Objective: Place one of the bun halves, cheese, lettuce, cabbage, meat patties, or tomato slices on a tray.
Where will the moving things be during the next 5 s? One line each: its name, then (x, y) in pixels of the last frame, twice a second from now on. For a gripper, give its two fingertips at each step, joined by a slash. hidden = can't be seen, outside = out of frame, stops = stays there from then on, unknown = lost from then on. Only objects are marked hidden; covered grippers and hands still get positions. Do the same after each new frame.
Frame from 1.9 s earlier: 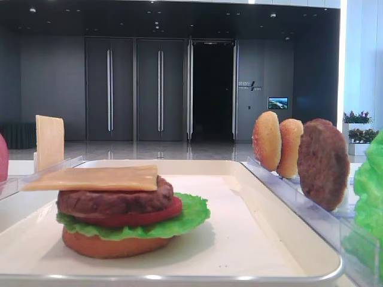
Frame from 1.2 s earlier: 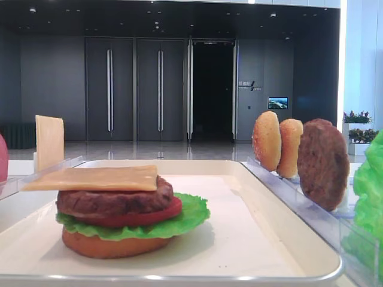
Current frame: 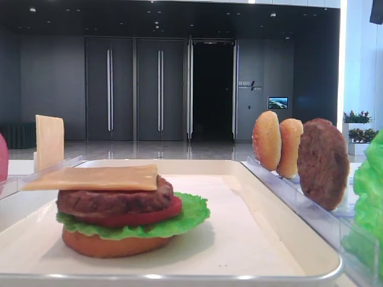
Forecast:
sesame top bun: (267, 141) (267, 141) (267, 141) (267, 141) (267, 141) (267, 141) (267, 141) (270, 132) (288, 72) (295, 29) (317, 0)
robot's right gripper: (375, 27)/outside (313, 27)/(343, 35) (242, 47)/(272, 55) (239, 92)/(269, 98) (249, 101)/(279, 107) (247, 121)/(277, 126) (250, 126)/(273, 130) (257, 126)/(273, 129) (273, 57)/(289, 60) (278, 3)/(296, 9) outside

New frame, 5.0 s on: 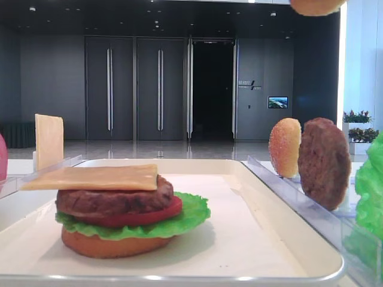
sesame top bun: (317, 0) (338, 0) hidden (31, 6) (65, 56) (84, 107) (87, 130) (89, 137) (98, 153) (104, 159) (107, 161)
robot's right gripper: outside outside outside outside (90, 16)/(103, 50) (94, 76)/(108, 105) (98, 88)/(113, 116) (93, 80)/(118, 125) (114, 80)/(143, 122) (160, 42)/(189, 73) outside

